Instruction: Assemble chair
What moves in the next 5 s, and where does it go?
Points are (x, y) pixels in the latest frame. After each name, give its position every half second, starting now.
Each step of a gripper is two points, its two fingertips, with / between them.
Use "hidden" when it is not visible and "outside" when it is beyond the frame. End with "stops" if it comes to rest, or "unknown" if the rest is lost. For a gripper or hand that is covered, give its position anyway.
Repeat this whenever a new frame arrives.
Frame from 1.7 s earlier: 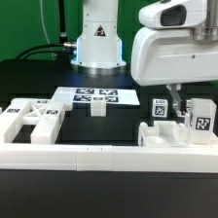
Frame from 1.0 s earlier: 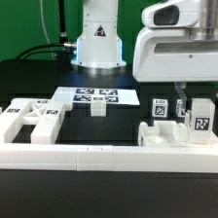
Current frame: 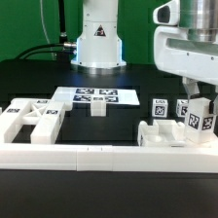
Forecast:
gripper: (198, 107)/(213, 111) (205, 107)/(211, 112) (200, 104)/outside (189, 106)/outside (182, 108)/outside (192, 110)/outside (194, 110)/(214, 109) (193, 110)/(212, 112) (195, 109)/(210, 112) (199, 109)/(207, 113) (190, 107)/(216, 115)

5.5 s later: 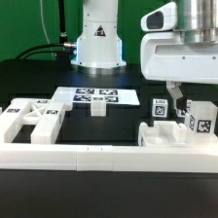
white chair leg: (202, 124) (202, 124) (201, 124) (199, 124) (198, 124) (198, 123) (202, 123) (202, 122) (196, 123) (193, 124) (193, 124)
white chair seat: (175, 136) (175, 136) (175, 136) (175, 137) (175, 137) (175, 137) (175, 136) (173, 134) (170, 134) (169, 136) (169, 136)
gripper: (184, 109)/outside (183, 110)/outside (185, 112)/(216, 110) (192, 112)/(211, 110) (190, 110)/(210, 112) (192, 109)/(209, 111) (199, 109)/(209, 112) (207, 109)/(210, 112) (208, 108)/(212, 113) (204, 103)/outside (193, 89)/outside

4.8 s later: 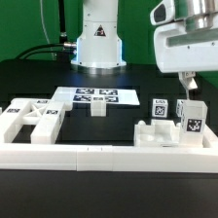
gripper: (198, 100)/outside (183, 81)/outside (167, 83)/(209, 79) (160, 85)/(201, 81) (123, 86)/(160, 83) (98, 92)/(133, 90) (82, 96)/(117, 95) (85, 94)/(118, 93) (86, 93)/(118, 91) (79, 92)/(112, 91) (78, 92)/(109, 93)

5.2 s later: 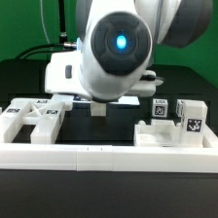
white chair leg: (98, 105) hidden hidden hidden hidden hidden (108, 81) (114, 81) (120, 84) (124, 91) (131, 92)
gripper: (80, 91)/(112, 92) (82, 102)/(113, 102) (82, 108)/(113, 108) (89, 108)/(106, 108) (93, 99)/(106, 100) (95, 82)/(109, 82) (102, 73)/(118, 73) (106, 73)/(122, 73) (110, 69)/(127, 70) (117, 69)/(135, 70) (125, 67)/(144, 68)

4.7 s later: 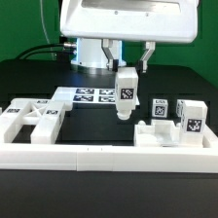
white chair leg: (193, 124) (193, 124) (193, 124) (193, 124) (193, 124) (193, 124) (192, 124) (190, 122) (188, 121) stops
white chair seat: (169, 136) (169, 136) (169, 136) (169, 136) (169, 136) (168, 136) (168, 136) (165, 136) (162, 135) stops
white chair leg: (126, 92) (134, 92) (144, 96) (156, 106) (157, 110) (150, 110) (150, 113) (148, 115) (146, 116) stops
gripper: (118, 70)/(136, 71) (124, 66)/(143, 68) (133, 69)/(152, 71) (148, 79)/(166, 81) (150, 84)/(168, 85) (142, 83)/(160, 85) (143, 88)/(160, 90) (139, 91)/(156, 93) (136, 92)/(160, 94) (120, 83)/(160, 88) (107, 79)/(148, 85)

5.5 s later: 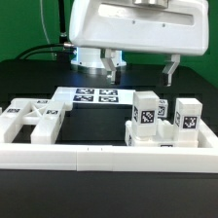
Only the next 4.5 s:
white chair leg: (188, 121) (188, 121) (188, 121) (188, 121) (189, 120) (192, 120) (196, 120) stops
white chair seat: (161, 135) (161, 135) (161, 135) (161, 135) (163, 135) (165, 135) (168, 135) (168, 136) stops
white chair leg: (145, 116) (145, 116) (145, 116) (145, 116) (147, 116) (150, 116) (154, 117) stops
gripper: (119, 83)/(159, 85) (125, 88)/(167, 87) (122, 97)/(165, 96) (135, 101)/(163, 99) (139, 100)/(159, 100) (144, 100)/(161, 102) (148, 99)/(161, 103) (158, 100)/(161, 103) (155, 100)/(163, 105) (146, 100)/(173, 105)

